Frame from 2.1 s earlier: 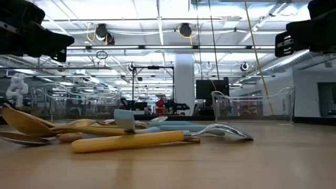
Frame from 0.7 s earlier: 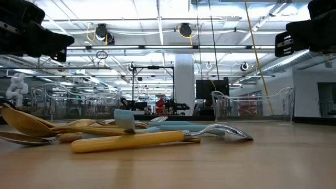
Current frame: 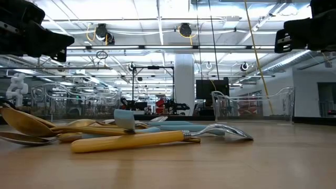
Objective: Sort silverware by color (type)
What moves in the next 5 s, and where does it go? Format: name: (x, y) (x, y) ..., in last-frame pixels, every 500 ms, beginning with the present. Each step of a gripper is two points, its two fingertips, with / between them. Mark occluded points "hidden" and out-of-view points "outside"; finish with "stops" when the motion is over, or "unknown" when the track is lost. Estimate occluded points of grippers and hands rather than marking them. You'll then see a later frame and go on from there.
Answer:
robot's left gripper: (72, 41)/(72, 41) (72, 41)/(72, 41) (73, 40)/(73, 40) (73, 40)/(73, 40) (74, 43)/(74, 43) (78, 19)/(78, 19) (94, 14)/(94, 14) (118, 16)/(118, 16) (132, 28)/(132, 28) stops
robot's right gripper: (282, 43)/(281, 43) (272, 39)/(271, 39) (266, 9)/(265, 9) outside/(235, 0) (220, 31)/(220, 32) (214, 74)/(214, 74) (209, 110)/(209, 110) (189, 120)/(187, 119) (183, 123)/(180, 120) (184, 134)/(181, 130) (183, 139)/(181, 137)

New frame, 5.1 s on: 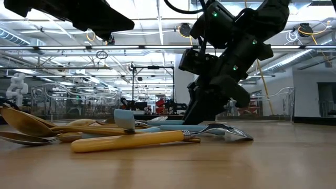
metal spoon with light blue handle: (156, 123) (155, 103) (185, 61) (189, 54) (182, 46) (183, 49) (187, 51) (191, 48) (192, 50) (191, 53) (187, 54)
robot's left gripper: (134, 26)/(134, 26) (134, 26)/(134, 26) (134, 27)/(134, 27) (133, 28)/(132, 24) (152, 14)/(147, 9) (191, 36)/(191, 52) (194, 41)/(193, 59) (193, 41)/(192, 58) (191, 55)/(190, 61) (191, 61)/(191, 62) (188, 65)/(189, 66)
robot's right gripper: (182, 138)/(181, 137) (184, 117)/(184, 117) (216, 80)/(215, 81) (220, 78)/(219, 78) (211, 73)/(210, 73) (209, 74)/(209, 75) (214, 69)/(214, 71) (216, 69)/(215, 71) (218, 70)/(217, 72) (219, 67)/(218, 71) (227, 56)/(221, 54)

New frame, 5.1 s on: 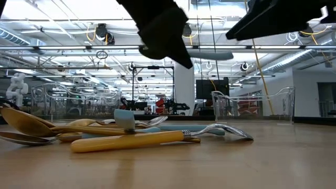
metal spoon with light blue handle: (186, 54) (191, 34) (196, 14) (199, 3) (198, 4) (199, 3) (199, 1) (200, 1) (200, 1) (200, 1) (208, 3)
robot's left gripper: (190, 63)/(190, 63) (212, 23)/(214, 22) (224, 8)/(226, 7) (224, 9)/(225, 8) (223, 13)/(224, 12) (223, 13)/(225, 12) (224, 13)/(226, 12) (230, 7)/(232, 5) (230, 7)/(232, 6) (228, 9)/(234, 4) outside
robot's right gripper: (232, 51)/(224, 49) (257, 37)/(239, 34) (255, 26)/(237, 25) (250, 18)/(238, 18) (252, 5)/(241, 7) (249, 8)/(243, 9) (252, 11)/(242, 12) (253, 11)/(242, 12) (249, 11)/(245, 11) (249, 11)/(244, 11) (244, 16)/(240, 17)

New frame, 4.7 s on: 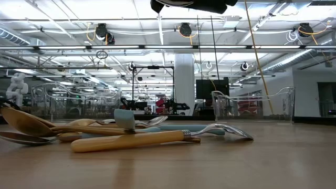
metal spoon with light blue handle: (201, 1) (213, 4) (225, 7) (240, 7) (235, 26) (245, 47) (244, 76) (243, 95) (242, 104) (251, 115) (254, 119)
robot's left gripper: (225, 9)/(235, 0) outside (149, 16)/(159, 21) (189, 60)/(196, 60) (192, 56)/(198, 54) (191, 38)/(195, 35) (192, 47)/(196, 43) (188, 47)/(190, 41) (180, 47)/(179, 38) (180, 47)/(180, 39) (178, 50)/(178, 43)
robot's right gripper: (249, 11)/(244, 11) (239, 28)/(236, 28) (240, 13)/(239, 15) (237, 14)/(237, 15) (239, 28)/(240, 28) (245, 51)/(245, 50) (245, 78)/(246, 78) (243, 94)/(244, 93) (244, 97)/(244, 97) (246, 98)/(248, 96) (236, 72)/(237, 74)

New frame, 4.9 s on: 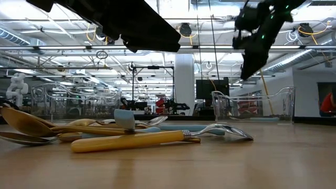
metal spoon with light blue handle: (171, 128) (171, 128) (171, 128) (171, 128) (171, 128) (171, 128) (169, 128) (167, 118) (165, 94) (165, 75) (166, 72)
robot's left gripper: (179, 49)/(179, 41) (177, 53)/(176, 46) (173, 59)/(172, 52) (153, 78)/(147, 77) (119, 47)/(108, 42) (120, 53)/(110, 48) (122, 49)/(112, 43) (123, 48)/(112, 42) (123, 47)/(113, 41) (127, 39)/(118, 32) (138, 39)/(129, 39)
robot's right gripper: (237, 81)/(240, 82) (234, 50)/(232, 54) (238, 52)/(232, 56) (210, 88)/(208, 89) (190, 121)/(192, 120) (189, 129)/(191, 129) (191, 149)/(191, 146) (191, 145)/(191, 144) (187, 116)/(187, 116) (186, 89)/(185, 90) (185, 89)/(185, 91)

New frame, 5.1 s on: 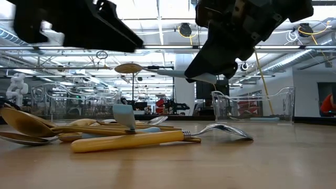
metal spoon with light blue handle: (166, 73) (171, 60) (178, 39) (182, 24) (189, 19) (206, 17) (223, 16) (234, 10) (233, 2) (230, 1) (230, 1)
robot's left gripper: (144, 44)/(137, 50) (148, 57)/(147, 77) (140, 35)/(142, 48) (144, 26)/(147, 36) (147, 29)/(147, 29) (164, 48)/(164, 48) (179, 64)/(179, 64) (195, 41)/(195, 40) (196, 28)/(197, 27) (199, 32)/(199, 31) (202, 27)/(202, 26)
robot's right gripper: (184, 89)/(185, 92) (183, 88)/(184, 91) (198, 49)/(198, 53) (200, 38)/(199, 43) (199, 36)/(198, 43) (222, 24)/(213, 25) (282, 17)/(255, 6) (275, 20)/(257, 4) (271, 17)/(259, 6) (272, 13)/(262, 3) (271, 12)/(263, 4)

